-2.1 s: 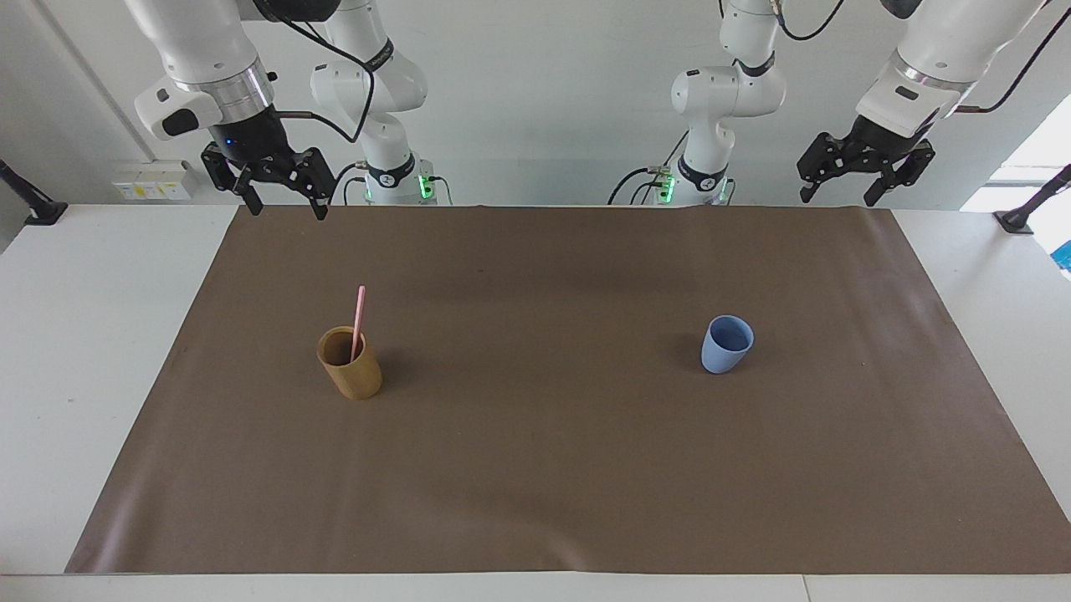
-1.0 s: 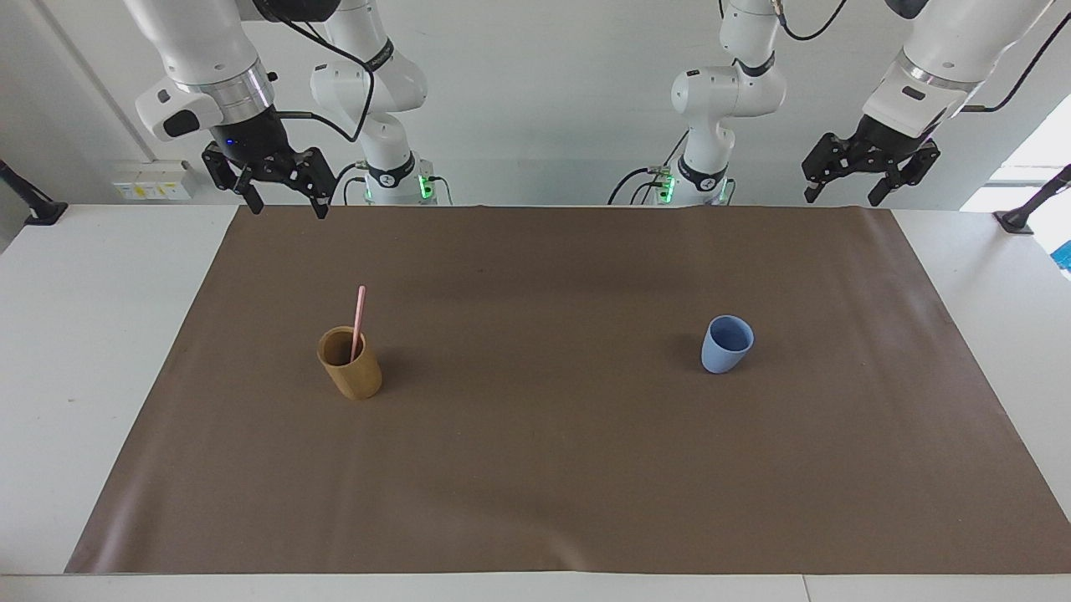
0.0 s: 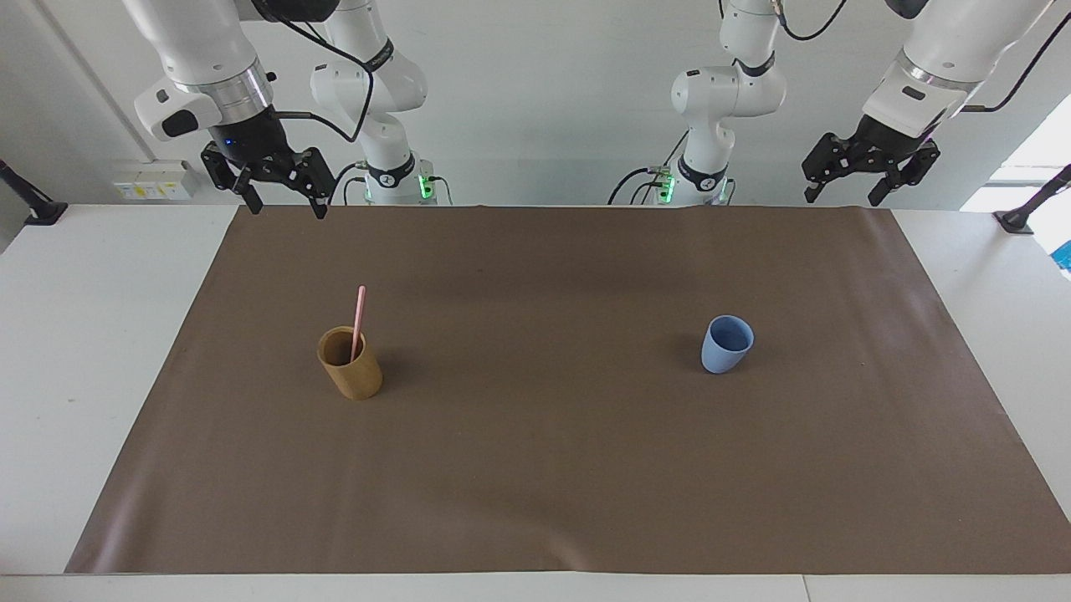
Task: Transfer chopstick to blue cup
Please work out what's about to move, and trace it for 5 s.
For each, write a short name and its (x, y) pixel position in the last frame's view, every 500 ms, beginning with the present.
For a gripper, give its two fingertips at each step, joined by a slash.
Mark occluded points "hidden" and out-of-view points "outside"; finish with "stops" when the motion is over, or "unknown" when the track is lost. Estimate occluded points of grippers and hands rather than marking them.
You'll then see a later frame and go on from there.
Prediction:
blue cup: (726, 344) (726, 344) (726, 344) (726, 344) (726, 344) (726, 344) (726, 350) (669, 342) (581, 326) (551, 329) (550, 329)
robot's left gripper: (814, 198)/(873, 200) (814, 198)/(873, 200) (808, 246)/(865, 247) (768, 320)/(816, 318) (725, 335)/(769, 332) (738, 340)/(753, 338) (746, 351)/(748, 351) (654, 328)/(656, 328) (593, 321)/(596, 321) (569, 327)/(571, 327) (559, 332)/(583, 332)
robot's right gripper: (260, 209)/(320, 214) (260, 209)/(320, 214) (260, 209)/(320, 214) (261, 209)/(321, 214) (261, 209)/(321, 214) (261, 209)/(321, 214) (257, 209)/(316, 214) (257, 209)/(316, 215) (261, 215)/(320, 219) (274, 228)/(334, 231) (302, 258)/(361, 260)

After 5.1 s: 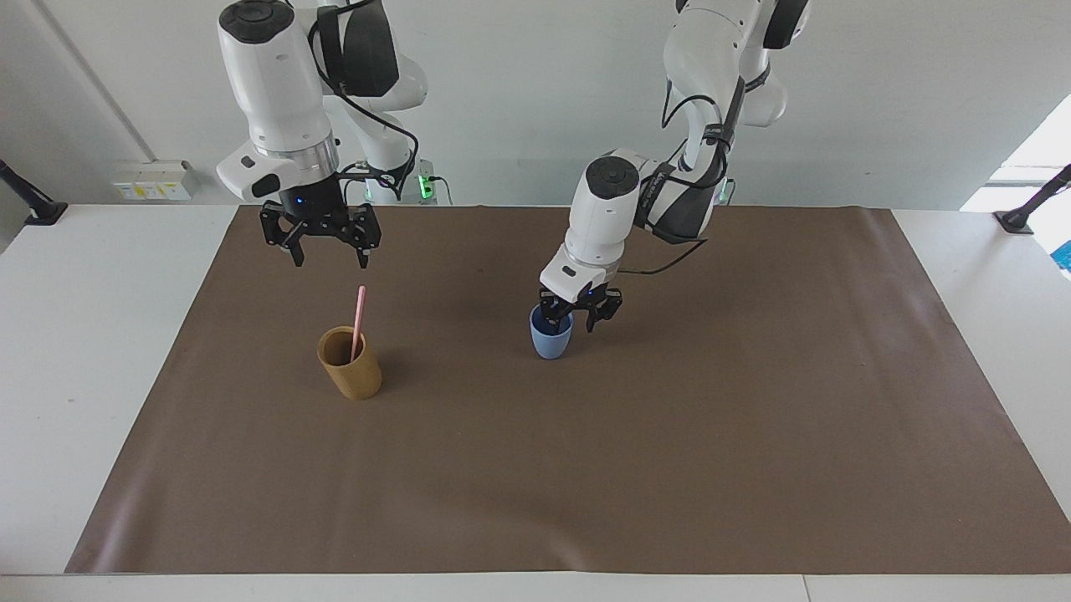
pink chopstick: (355, 338) (355, 338) (356, 338) (352, 327) (353, 303) (392, 284) (458, 272) (539, 262) (553, 294) (563, 302) (564, 303)
robot's left gripper: (558, 332)/(587, 331) (631, 307)/(681, 303) (756, 272)/(809, 270) (820, 229)/(876, 230) (829, 193)/(888, 193) stops
robot's right gripper: (303, 263)/(362, 265) (324, 291)/(378, 289) (345, 300)/(371, 295) (348, 300)/(354, 299) (333, 246)/(340, 245) (404, 230)/(411, 229) (510, 212)/(516, 212) (544, 238)/(550, 239) (537, 256)/(560, 259) (471, 260)/(524, 263) (334, 228)/(393, 232)

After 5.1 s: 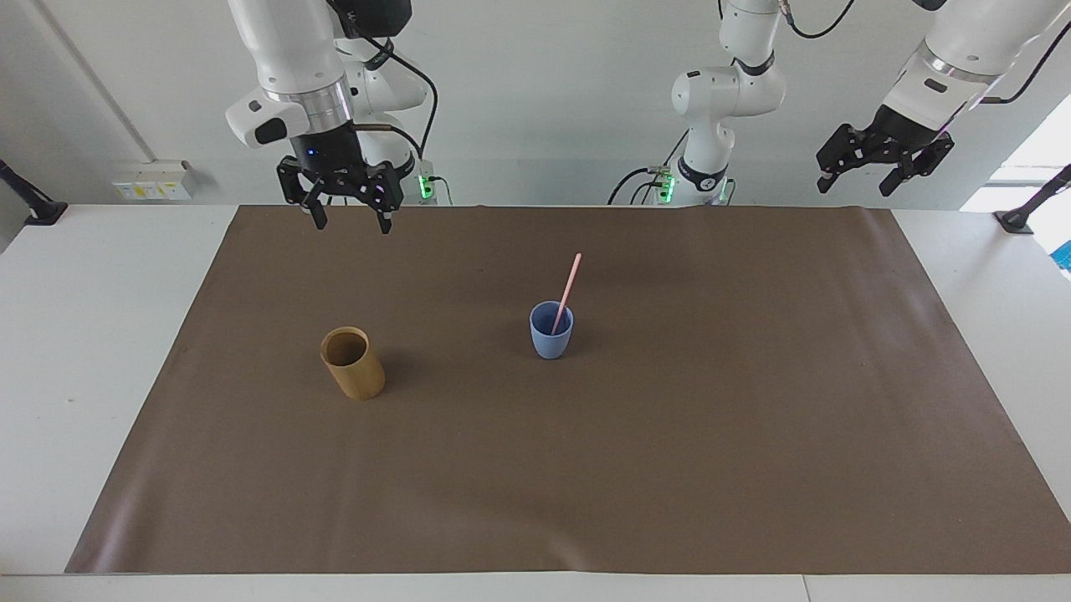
robot's right gripper: (322, 224)/(382, 228) (266, 200)/(327, 205) stops

